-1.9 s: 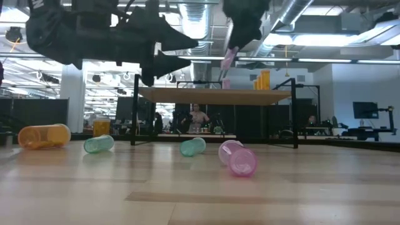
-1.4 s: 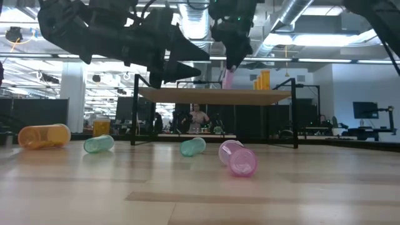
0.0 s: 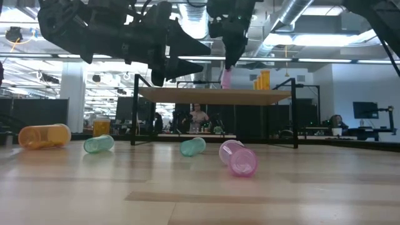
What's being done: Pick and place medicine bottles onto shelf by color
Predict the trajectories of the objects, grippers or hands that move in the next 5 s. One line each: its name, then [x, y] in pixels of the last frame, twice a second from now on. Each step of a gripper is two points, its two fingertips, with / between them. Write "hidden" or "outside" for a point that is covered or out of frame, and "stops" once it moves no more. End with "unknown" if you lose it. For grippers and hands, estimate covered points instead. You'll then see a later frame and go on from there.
robot's left gripper: [203, 69]/[210, 54] [203, 68]/[210, 53] [203, 68]/[210, 53] [203, 68]/[210, 53] [203, 68]/[210, 52] [203, 68]/[210, 52] [203, 68]/[210, 52] [204, 68]/[210, 52] [204, 68]/[210, 52] [205, 32]/[209, 12] [200, 47]/[198, 25]
robot's right gripper: [229, 69]/[230, 71] [231, 71]/[234, 73] [233, 71]/[235, 73] [230, 78]/[232, 80] [230, 78]/[232, 79] [228, 78]/[230, 79] [226, 77]/[231, 80] [227, 61]/[232, 65] [233, 0]/[236, 10] outside outside/[288, 6]

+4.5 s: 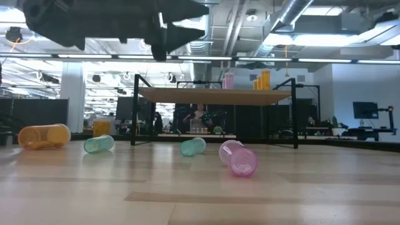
pink medicine bottle: [238, 158] [238, 158] [238, 158] [238, 158] [231, 157] [227, 156] [232, 155] [237, 153] [242, 152] [264, 112] [227, 22]
robot's left gripper: [205, 32]/[209, 12] [200, 47]/[198, 25] [233, 105]/[247, 93] [241, 122]/[262, 132] [203, 149]/[210, 171] [204, 144]/[208, 165] [204, 158]/[209, 177] [205, 164]/[208, 175] [216, 157]/[219, 162] [240, 119]/[244, 121] [211, 42]/[211, 32]
robot's right gripper: outside outside/[288, 6] [288, 6]/[273, 28] [290, 8]/[275, 30] [289, 9]/[275, 31] [289, 10]/[274, 31] [289, 8]/[274, 30] [289, 9]/[274, 30] [289, 8]/[274, 30] outside outside

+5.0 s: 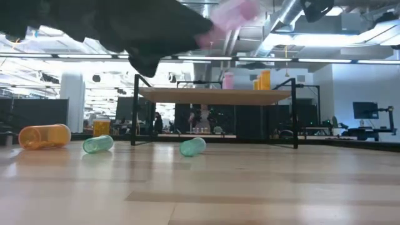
pink medicine bottle: [227, 22] [199, 24] [200, 36] [200, 42] [201, 42] [200, 43] [206, 42] [221, 41] [230, 44] [237, 47] [230, 61]
robot's left gripper: [211, 42]/[211, 32] [190, 43]/[187, 34] [189, 54]/[187, 46] [188, 59]/[186, 51] [188, 59]/[186, 51] [188, 59]/[186, 51] [185, 76]/[182, 61] [172, 90]/[173, 80] [171, 92]/[172, 82] [172, 93]/[174, 84] [175, 90]/[175, 78]
robot's right gripper: outside [252, 6]/[245, 31] [216, 20]/[213, 47] [208, 25]/[205, 51] [210, 32]/[208, 52] [210, 37]/[208, 48] [216, 38]/[215, 48] [227, 34]/[228, 41] [237, 49]/[240, 52] [239, 41]/[242, 46] [232, 55]/[234, 59]

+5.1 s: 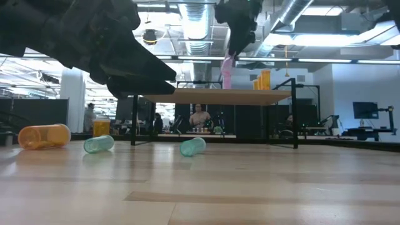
pink medicine bottle: [228, 63] [229, 68] [230, 74] [232, 79] [235, 84] stops
robot's left gripper: [174, 91]/[175, 79] [174, 91]/[174, 79] [172, 94]/[173, 83] [172, 94]/[173, 83] [172, 94]/[173, 83] [171, 93]/[171, 82] [176, 81]/[181, 69] [217, 63]/[232, 59] [224, 81]/[247, 80] [225, 82]/[247, 81] [224, 83]/[245, 83]
robot's right gripper: [230, 55]/[232, 58] [234, 67]/[235, 69] [234, 71]/[235, 73] [233, 70]/[235, 73] [232, 70]/[234, 73] [234, 36]/[235, 40] [248, 24]/[249, 29] [271, 6]/[275, 11] outside outside outside

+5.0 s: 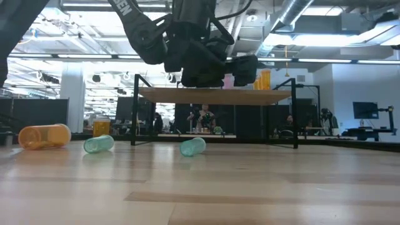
robot's left gripper: [224, 83]/[245, 83] [226, 84]/[246, 83] [230, 84]/[243, 83] [233, 82]/[244, 82] [229, 71]/[244, 74] [195, 11]/[211, 7] [155, 10]/outside stops
robot's right gripper: outside outside outside outside outside/[283, 2] [272, 35]/[279, 34] [240, 67]/[255, 65] [243, 84]/[256, 84] [235, 56]/[245, 63] [230, 66]/[245, 66] [233, 74]/[248, 75]

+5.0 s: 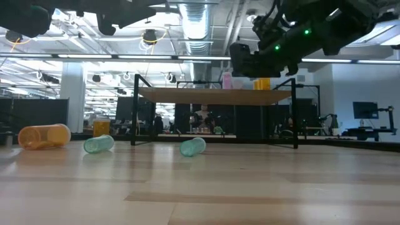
robot's left gripper: [156, 12]/[166, 1] [156, 12]/[166, 1] [157, 14]/[166, 4] [157, 14]/[166, 4] [157, 14]/[166, 4] [157, 14]/[166, 4] [157, 15]/[167, 6] [160, 15]/[169, 5] [161, 18]/[171, 9] stops
robot's right gripper: [233, 74]/[248, 75] [231, 80]/[247, 83] [225, 88]/[241, 89] [225, 87]/[241, 88] [227, 86]/[239, 87] [229, 85]/[235, 85] [221, 49]/[227, 49] [233, 36]/[238, 38] [238, 71]/[239, 71] [238, 79]/[239, 80] [238, 91]/[239, 92]

